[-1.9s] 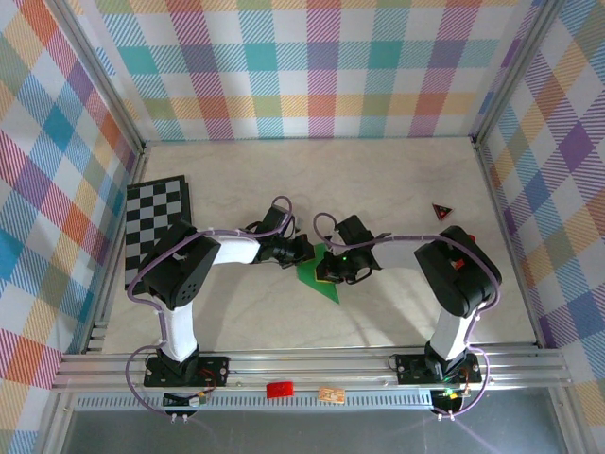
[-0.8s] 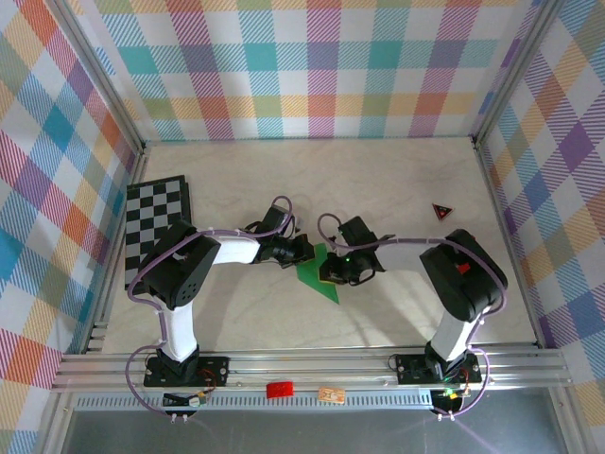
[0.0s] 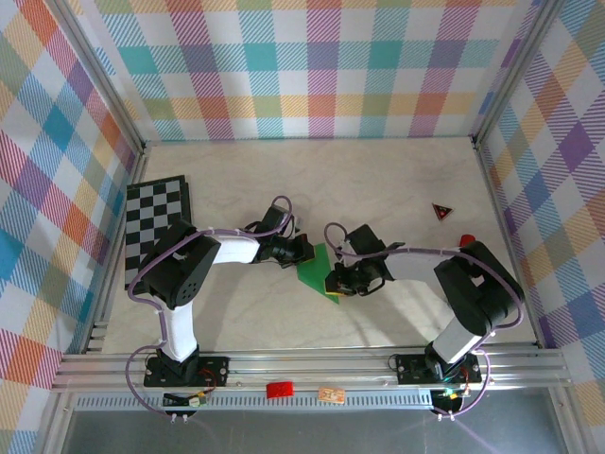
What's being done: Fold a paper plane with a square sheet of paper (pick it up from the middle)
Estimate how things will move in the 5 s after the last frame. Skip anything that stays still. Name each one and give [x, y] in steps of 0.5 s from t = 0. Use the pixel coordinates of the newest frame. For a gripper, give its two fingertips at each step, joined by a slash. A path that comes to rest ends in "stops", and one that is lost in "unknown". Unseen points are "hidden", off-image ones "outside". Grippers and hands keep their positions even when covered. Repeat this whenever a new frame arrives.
green folded paper: [317, 270] [317, 270] [317, 270] [317, 270] [318, 270] [318, 270] [318, 268] [318, 261] [326, 250] [342, 229] [343, 234]
robot's left gripper: [312, 256]/[313, 256] [313, 256]/[313, 256] [313, 256]/[313, 256] [313, 256]/[313, 256] [313, 256]/[313, 256] [313, 256]/[313, 256] [313, 256]/[315, 255] [311, 245]/[316, 242] [298, 238]/[305, 235] [274, 240]/[286, 234] [263, 238]/[280, 228]
robot's right gripper: [326, 292]/[329, 292] [340, 308]/[344, 309] [334, 300]/[343, 304] [332, 302]/[341, 307] [328, 291]/[335, 296] [327, 286]/[331, 289] [330, 288]/[331, 288] [333, 286]/[334, 286] [339, 276]/[339, 276] [354, 257]/[355, 257] [363, 259]/[365, 258]

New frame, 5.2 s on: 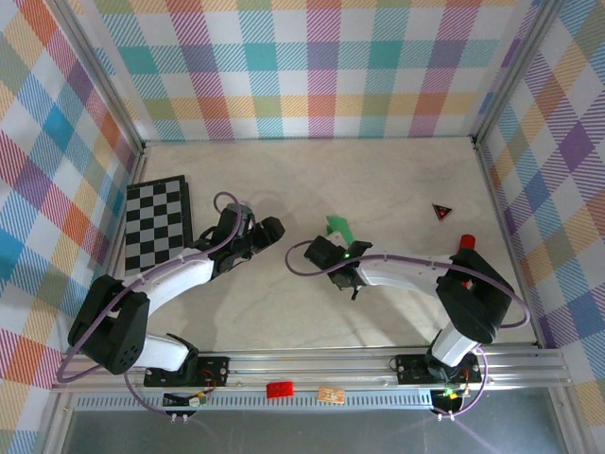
green folded paper: [341, 238] [324, 255] [322, 259] [322, 261] stops
robot's left gripper: [260, 239]/[279, 228] [243, 243]/[270, 228] [235, 244]/[262, 230] [226, 251]/[252, 235] [272, 243]/[282, 237] [308, 240]/[308, 240] [315, 251]/[315, 251] [316, 253]/[316, 253] stops
robot's right gripper: [351, 266]/[353, 265] [317, 282]/[329, 275] [326, 268]/[328, 268] [326, 272]/[328, 274] [314, 273]/[316, 275] [335, 255]/[340, 258] [337, 262]/[344, 268] [335, 263]/[344, 270] [330, 259]/[337, 266] [330, 254]/[335, 258] [331, 256]/[333, 258]

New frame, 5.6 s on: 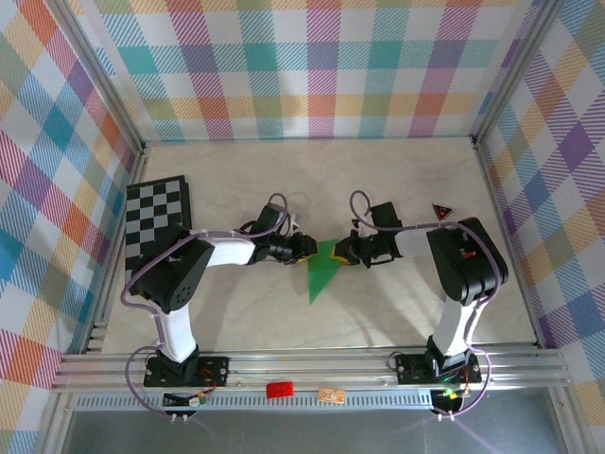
green folded paper: [324, 265] [328, 262] [331, 260] stops
robot's left gripper: [312, 254]/[318, 251] [308, 253]/[317, 252] [324, 275]/[335, 282] [320, 282]/[329, 290] [322, 280]/[327, 286] [320, 281]/[324, 286] stops
robot's right gripper: [333, 256]/[333, 257] [341, 258]/[342, 258] [344, 255]/[344, 256] [344, 254]/[344, 254] [344, 252]/[345, 253] [344, 252]/[345, 253] [344, 252]/[345, 253] [345, 252]/[345, 253] [345, 252]/[345, 253] [345, 252]/[345, 253] [346, 253]/[350, 257]

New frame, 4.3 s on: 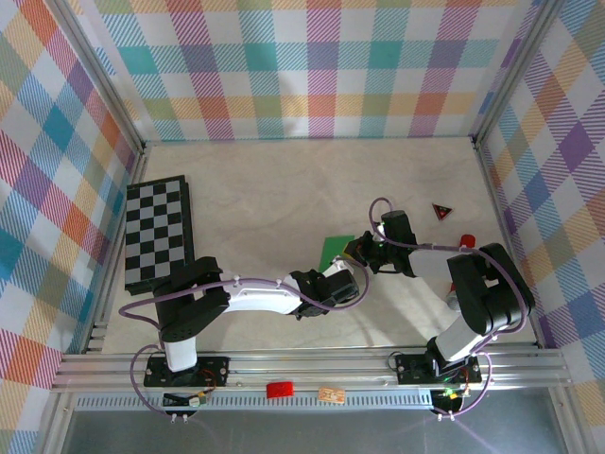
green folded paper: [334, 258] [335, 258] [337, 259] [341, 259] [345, 259] [349, 259] stops
robot's left gripper: [321, 282]/[324, 284] [322, 283]/[323, 284] [325, 286]/[325, 286] [327, 285]/[327, 285] [331, 283]/[332, 284] [339, 287]/[339, 287] stops
robot's right gripper: [345, 252]/[345, 253] [345, 252]/[345, 253] [360, 246]/[367, 253] [368, 246]/[376, 252] [369, 252]/[376, 257] [370, 252]/[378, 257] [373, 252]/[380, 257] [371, 252]/[378, 256] [361, 258]/[363, 260] [351, 264]/[351, 265] [347, 260]/[347, 260]

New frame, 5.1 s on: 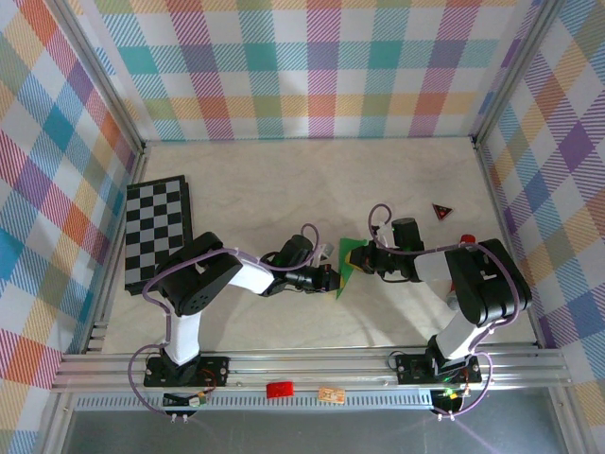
robot's left gripper: [341, 284]/[342, 284] [340, 283]/[341, 283] [339, 282]/[340, 282] [339, 282]/[340, 282] [339, 282]/[340, 282] [335, 283]/[337, 283] [334, 286]/[337, 286] [330, 277]/[332, 277] [347, 272]/[347, 272] [344, 274]/[344, 274] [337, 278]/[338, 279]

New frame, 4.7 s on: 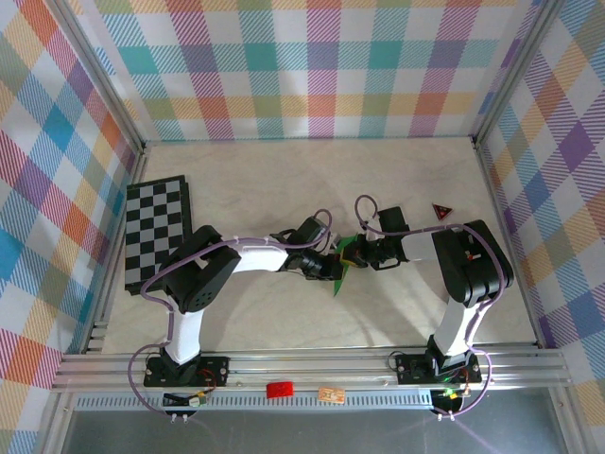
robot's left gripper: [341, 277]/[342, 277] [340, 278]/[340, 278] [347, 281]/[348, 281] [343, 285]/[343, 285] [333, 294]/[333, 294] [334, 288]/[334, 288] [349, 278]/[349, 278] [337, 291]/[338, 291] [329, 300]/[330, 300] [341, 273]/[342, 273] [338, 273]/[339, 273]

